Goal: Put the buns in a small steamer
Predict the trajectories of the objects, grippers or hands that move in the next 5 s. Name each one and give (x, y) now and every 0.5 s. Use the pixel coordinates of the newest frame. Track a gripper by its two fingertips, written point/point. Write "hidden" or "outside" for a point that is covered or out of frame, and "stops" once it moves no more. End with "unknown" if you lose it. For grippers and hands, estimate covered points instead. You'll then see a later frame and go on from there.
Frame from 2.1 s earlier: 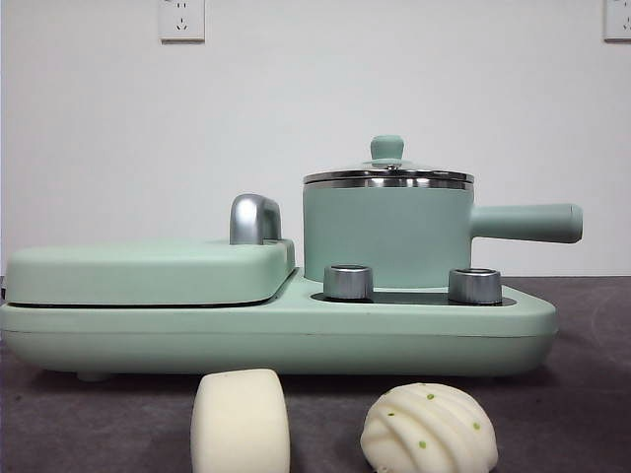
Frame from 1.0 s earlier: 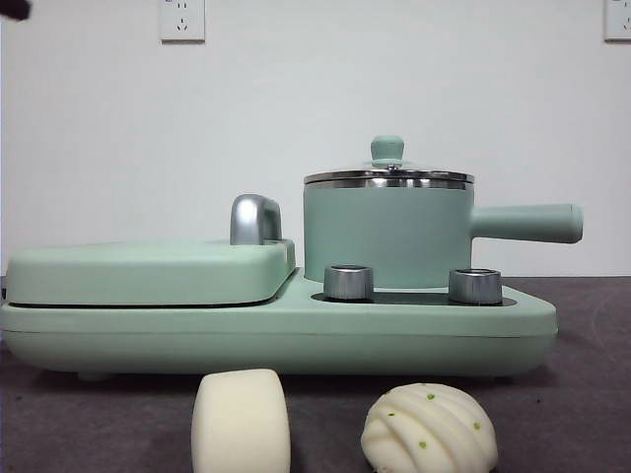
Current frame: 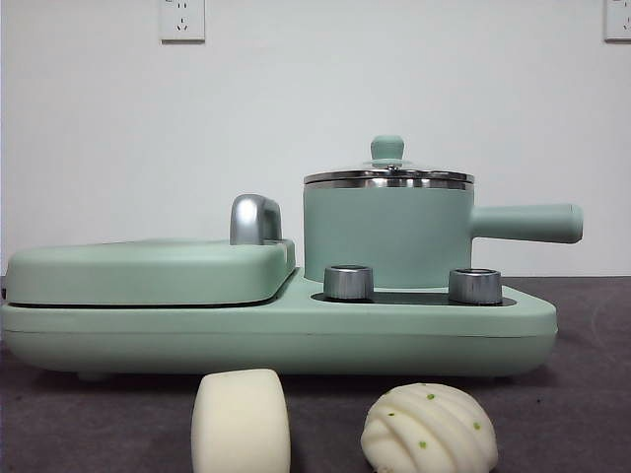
glass pot lid with green knob: (388, 166) (388, 166) (388, 166) (388, 166) (388, 166) (388, 166) (389, 166) (372, 148) (304, 106) (211, 89) (155, 97)
left gripper: outside outside (151, 26)/(192, 0) (228, 69)/(286, 5) (296, 100)/(364, 40) (351, 156)/(414, 130) (370, 162)/(406, 154) (359, 137)/(388, 134) (292, 88)/(320, 86) (201, 72)/(227, 71) (146, 82)/(172, 80)
right gripper: outside outside outside outside outside outside outside outside outside (339, 85)/(441, 142) (166, 300)/(308, 328)

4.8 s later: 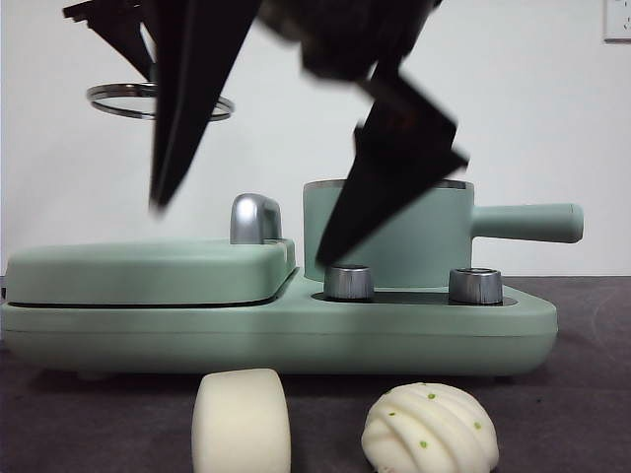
glass pot lid with green knob: (161, 97) (146, 98) stops
plain white rectangular bun: (241, 425) (242, 420) (291, 173) (359, 164) hidden hidden hidden hidden hidden hidden hidden
swirled bun with green flecks: (430, 432) (430, 432) (430, 432) (430, 432) (430, 432) (430, 432) (430, 432) (430, 432) (428, 432) (413, 249) (409, 145)
left gripper: (151, 81)/(177, 80) (137, 83)/(163, 81) stops
right gripper: (157, 209)/(321, 265) (184, 446)/(287, 428) (257, 178)/(325, 163) (339, 169)/(378, 161) (351, 204)/(397, 205) (326, 131)/(389, 149) (383, 51)/(445, 79) (399, 302)/(497, 282) (406, 431)/(494, 398) (394, 250)/(456, 237) (394, 141)/(438, 136)

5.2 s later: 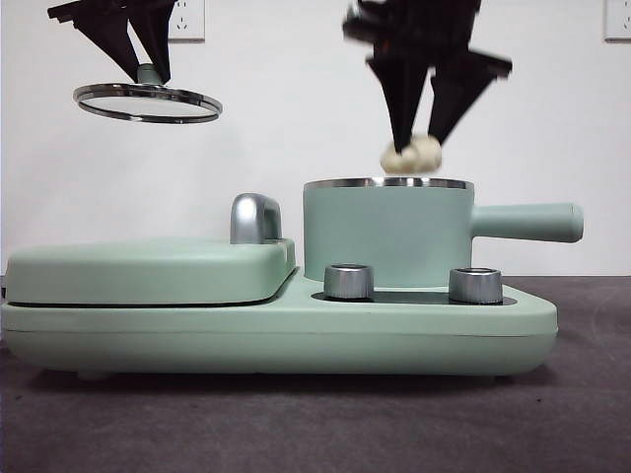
glass pot lid with green knob: (148, 98) (148, 98) (150, 97) (167, 95) (235, 87) (322, 88) (378, 126) (389, 149) (388, 156) (393, 163) (391, 165)
left gripper: (138, 83)/(166, 82) (138, 83)/(166, 82) (141, 82)/(169, 81) (157, 80)/(186, 79) (222, 69)/(252, 68) (304, 65)/(338, 64) (360, 109)/(394, 105) (372, 135)/(404, 131) (372, 145)/(404, 141) (377, 157)/(407, 152) (358, 133)/(397, 122)
right gripper: (399, 153)/(435, 147) (407, 197)/(446, 196) (417, 142)/(467, 148) (435, 64)/(492, 79) outside outside outside outside outside outside outside

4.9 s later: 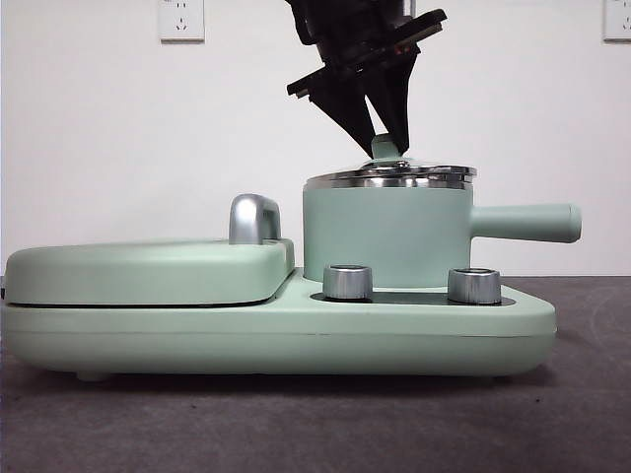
left gripper: (374, 159)/(404, 154) (320, 68)/(379, 43) outside outside outside outside outside outside outside outside outside

